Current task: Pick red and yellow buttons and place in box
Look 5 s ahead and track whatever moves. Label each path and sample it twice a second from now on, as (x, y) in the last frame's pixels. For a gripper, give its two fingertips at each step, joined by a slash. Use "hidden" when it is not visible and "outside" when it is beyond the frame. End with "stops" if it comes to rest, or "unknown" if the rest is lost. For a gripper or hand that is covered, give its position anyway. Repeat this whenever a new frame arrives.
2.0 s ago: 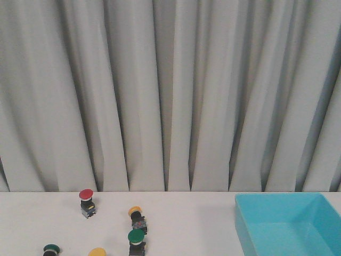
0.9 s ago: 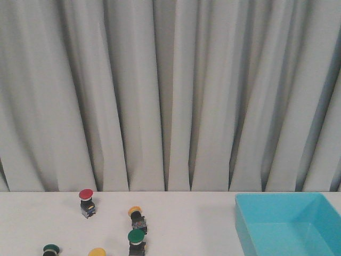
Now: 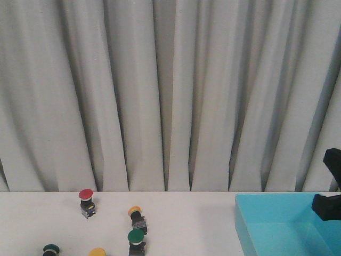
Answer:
red push button: hidden hidden hidden hidden hidden hidden hidden hidden hidden (55, 243) (74, 173)
robot's left gripper: outside outside outside (10, 185)/(40, 188) (29, 240)/(55, 243) (37, 253)/outside outside outside outside (49, 241)/(63, 244) (65, 165)/(79, 165)
robot's right gripper: (332, 158)/(332, 158) (317, 164)/(340, 158) (308, 167)/outside (307, 167)/outside (308, 167)/outside (308, 167)/outside (308, 167)/outside (308, 167)/outside (308, 167)/outside (308, 157)/outside (308, 149)/outside

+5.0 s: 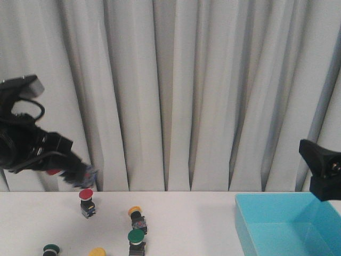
red push button: (74, 173) (150, 162) (175, 187) (200, 211) (199, 211) (199, 210) (242, 164) (297, 106) (323, 134) (296, 196) (273, 247)
robot's left gripper: (65, 165)/(78, 165) (139, 154)/(149, 153) (176, 188)/(188, 192) (189, 197)/(201, 203) (191, 198)/(204, 205) (190, 184)/(208, 195) (172, 143)/(194, 156) (68, 65)/(84, 75) (29, 104)/(29, 104) stops
robot's right gripper: (308, 149)/outside (227, 216)/(248, 178) (202, 223)/(222, 183) (200, 223)/(219, 183) (200, 222)/(210, 201) (200, 221)/(209, 200) (203, 226)/(213, 205) (246, 147)/(262, 135) (312, 182)/(330, 181) (283, 251)/(297, 249) outside

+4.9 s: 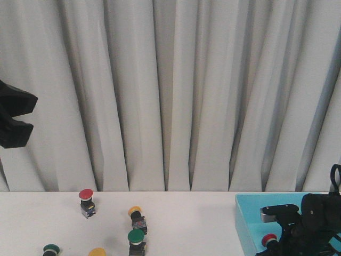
red push button: (273, 247) (269, 250) (265, 252) stops
robot's left gripper: (29, 104)/(29, 104) (33, 91)/(33, 91) (25, 88)/(30, 90) (57, 153)/(91, 168) (69, 218)/(96, 226) (71, 237)/(96, 242) (77, 234)/(102, 239) (77, 234)/(103, 238) (76, 244)/(104, 248) (89, 251)/(116, 252) (87, 251)/(114, 251)
robot's right gripper: outside outside (285, 144)/(314, 140) (325, 111)/outside (329, 118)/outside (313, 132)/outside (314, 132)/outside (314, 133)/outside stops

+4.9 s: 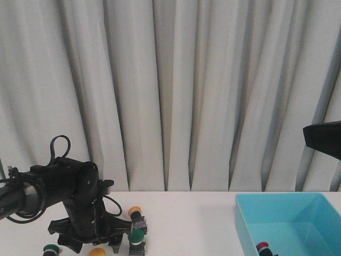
yellow push button: (97, 254) (97, 254) (97, 254) (97, 254) hidden (112, 226) (146, 198) (185, 160) (188, 148) (187, 144) (186, 144)
robot's left gripper: (87, 249)/(115, 250) outside outside outside outside (89, 250)/(104, 252) (148, 166)/(159, 166) (164, 157)/(172, 157) (168, 141)/(176, 135) stops
robot's right gripper: (313, 135)/outside (313, 137)/outside (313, 137)/outside (313, 138)/outside (313, 141)/outside (314, 144)/outside (256, 168)/(270, 138) (232, 183)/(239, 142) (219, 181)/(226, 141) (209, 176)/(216, 137) (202, 171)/(210, 133)

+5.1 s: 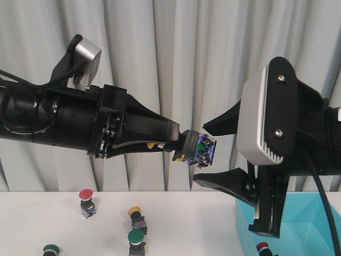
yellow push button: (186, 145) (197, 150) (196, 143) (227, 126) (257, 109) (285, 110) (298, 179) (300, 217) (294, 234) (289, 251) (289, 251)
robot's left gripper: (167, 141)/(176, 135) (177, 147)/(186, 140) (179, 141)/(188, 133) (184, 129)/(197, 111) (161, 91)/(180, 80) (98, 85)/(99, 85) (70, 124)/(70, 124) (69, 129)/(69, 129) (69, 129)/(69, 129) (68, 131)/(68, 131) (72, 138)/(72, 138)
robot's right gripper: (199, 172)/(206, 134) (194, 167)/(202, 131) (194, 162)/(200, 138) (194, 163)/(199, 138) (212, 144)/(222, 125) (297, 117)/(315, 110) (303, 196)/(319, 195) (292, 240)/(305, 240) outside (290, 234)/(310, 233) (333, 111)/outside

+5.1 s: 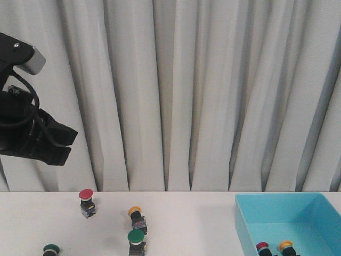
robot's left gripper: (72, 137)/(72, 137) (72, 137)/(72, 137) (72, 137)/(72, 137) (52, 146)/(52, 146) outside outside stops

